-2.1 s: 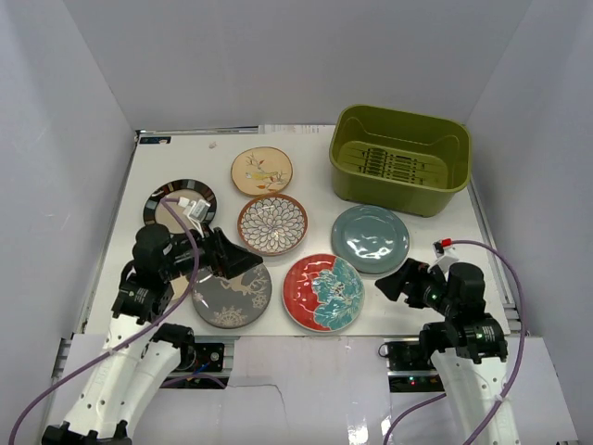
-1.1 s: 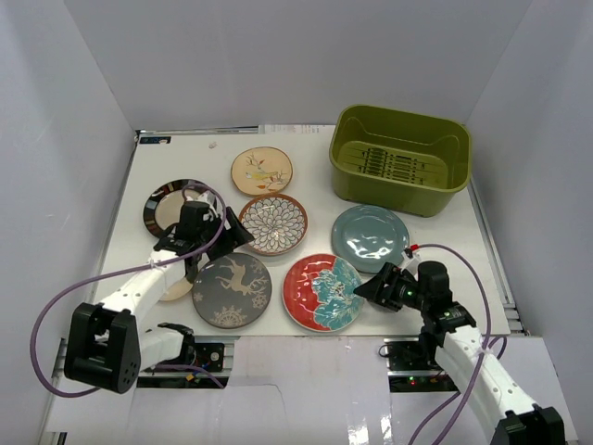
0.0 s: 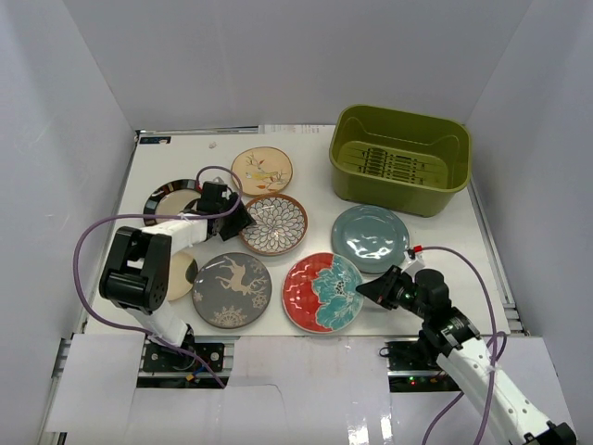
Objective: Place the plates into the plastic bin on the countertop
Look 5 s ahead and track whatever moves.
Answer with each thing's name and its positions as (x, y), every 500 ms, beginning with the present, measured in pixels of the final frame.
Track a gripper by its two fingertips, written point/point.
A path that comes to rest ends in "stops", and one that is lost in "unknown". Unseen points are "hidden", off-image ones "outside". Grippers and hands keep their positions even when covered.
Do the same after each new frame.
red and teal plate: (322, 292) (318, 264) (330, 184) (387, 141) (387, 155) (372, 169) (362, 182) stops
brown-rimmed petal pattern plate: (272, 223) (275, 223) (276, 228) (282, 223) (294, 206) (317, 181) (346, 160) (361, 158) (375, 171) stops
plain blue-green plate: (370, 239) (370, 239) (370, 239) (370, 239) (370, 239) (368, 247) (365, 259) stops
green plastic bin: (399, 159) (399, 159) (399, 159) (399, 159) (399, 160) (393, 166) (384, 174) stops
robot's left gripper: (240, 232)/(255, 222) (247, 230)/(250, 228) (249, 235)/(250, 234) (253, 228)/(254, 227) (261, 215)/(262, 214) (281, 185)/(283, 184) (313, 156)/(315, 155) (334, 151)/(337, 150) (347, 168)/(350, 167) (346, 172)/(370, 165) (347, 111)/(374, 110)
robot's right gripper: (357, 288)/(358, 288) (356, 264)/(356, 264) (368, 179)/(369, 179) (432, 129)/(432, 130) (418, 154)/(418, 155) (396, 167)/(396, 167) (386, 156)/(406, 170) (431, 153)/(443, 161) (416, 173)/(433, 182) (413, 178)/(435, 188) (409, 196)/(434, 206)

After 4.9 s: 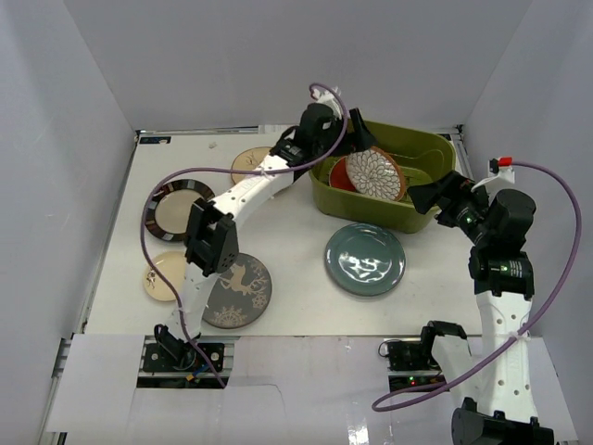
plain blue-green plate: (365, 259) (365, 259) (365, 259) (365, 259) (359, 255) (354, 259) (353, 215) (370, 149) (381, 160) (376, 169) (377, 172)
tan bird plate: (261, 171) (261, 171) (261, 171) (261, 171) (262, 170) (266, 168) (261, 174) (259, 158) (290, 122) (365, 131) (369, 145)
robot's left gripper: (350, 145)/(376, 140) (289, 114)/(319, 113) (225, 214)/(246, 197) (233, 216)/(250, 197) (239, 198)/(253, 180) (247, 182)/(247, 182) (239, 193)/(239, 193) (233, 174)/(233, 174) (259, 138)/(259, 138) (329, 140)/(329, 140) (346, 144)/(346, 144)
robot's right gripper: (410, 188)/(435, 197) (407, 228)/(428, 239) (391, 269)/(410, 287) (385, 265)/(394, 279) (389, 267)/(389, 268) (384, 267)/(385, 268) (388, 229)/(388, 230) (407, 150)/(407, 150) (409, 160)/(409, 161) (399, 171)/(406, 179) (417, 163)/(438, 183)

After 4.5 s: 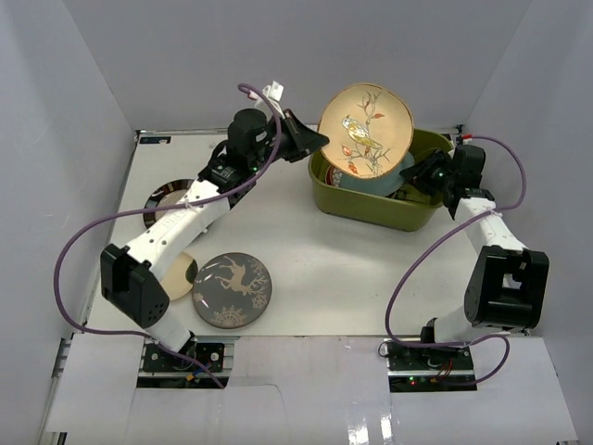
plain blue-green plate: (376, 169) (376, 172) (377, 175) (377, 179) stops
tan bird plate: (365, 131) (369, 144) (373, 158) (377, 172) (374, 177) stops
grey reindeer plate: (232, 290) (232, 290) (232, 290) (232, 290) (232, 290) (232, 290) (232, 290) (233, 290) (236, 290) (257, 273) (344, 169)
dark striped-rim plate: (180, 210) (180, 210) (180, 210) (180, 210) (180, 210) (180, 210) (180, 210) (180, 210) (180, 210) (185, 206) (189, 202)
robot's left gripper: (326, 138)/(326, 138) (346, 145)/(346, 145) (348, 172)/(348, 172) (347, 170)/(370, 159) (336, 125)/(359, 114) (208, 168)/(235, 154) (148, 243)/(165, 217) (146, 243)/(158, 219) (149, 234)/(159, 215) (158, 225)/(161, 217) (164, 222)/(165, 218)
robot's right gripper: (401, 172)/(405, 176) (413, 165)/(434, 184) (436, 157)/(458, 174) (421, 177)/(448, 189) (407, 194)/(432, 200) (352, 235)/(369, 236) (276, 288)/(294, 287) (259, 286)/(273, 290) (262, 287)/(264, 288) (298, 277)/(298, 277) (369, 170)/(370, 171)

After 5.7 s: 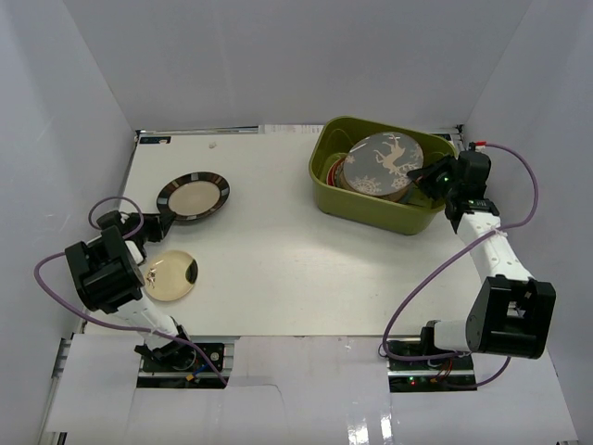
grey reindeer plate: (383, 164) (383, 172) stops
dark striped-rim plate: (193, 196) (197, 183) (245, 153) (304, 144) (364, 151) (385, 165) (382, 169) (366, 164) (367, 170) stops
robot's left gripper: (173, 214)/(173, 212) (177, 201)/(177, 200) (211, 169)/(211, 168) (281, 150)/(282, 149) (336, 154)/(337, 153) (355, 163)/(357, 161) (348, 165)/(369, 153) (332, 148)/(358, 146) (331, 154)/(357, 156) (295, 117)/(325, 121) (193, 191)/(219, 196)
robot's right gripper: (410, 173)/(410, 173) (408, 180)/(409, 180) (402, 177)/(417, 191) (416, 158)/(438, 175) (465, 139)/(487, 161) (452, 141)/(475, 158) (429, 171)/(451, 183) (420, 180)/(442, 190) (416, 184)/(438, 194) (321, 236)/(336, 234) (226, 272)/(237, 269)

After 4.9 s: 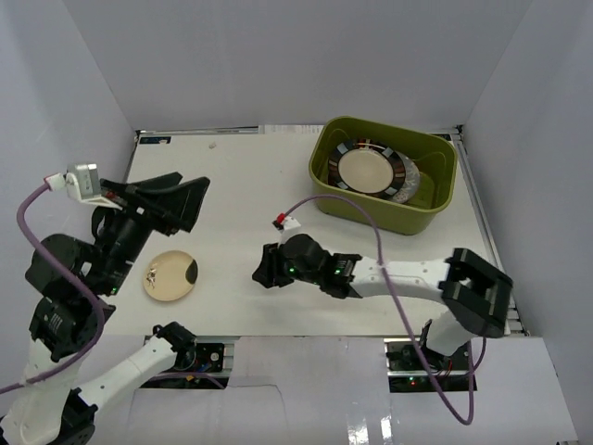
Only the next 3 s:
small cream plate: (170, 275) (170, 275) (178, 282) (327, 136) (376, 163) (374, 169) (373, 169)
robot's left gripper: (184, 170)/(211, 174) (221, 229)/(245, 236) (213, 226)/(239, 237) (224, 220)/(244, 242) (252, 226)/(272, 243) (246, 217)/(269, 231) (218, 186)/(244, 202)
robot's right gripper: (253, 274)/(264, 271) (195, 274)/(208, 273) (199, 272)/(199, 272) (352, 140)/(353, 140) (399, 171)/(404, 173) (396, 154)/(420, 167) (416, 186)/(440, 185)

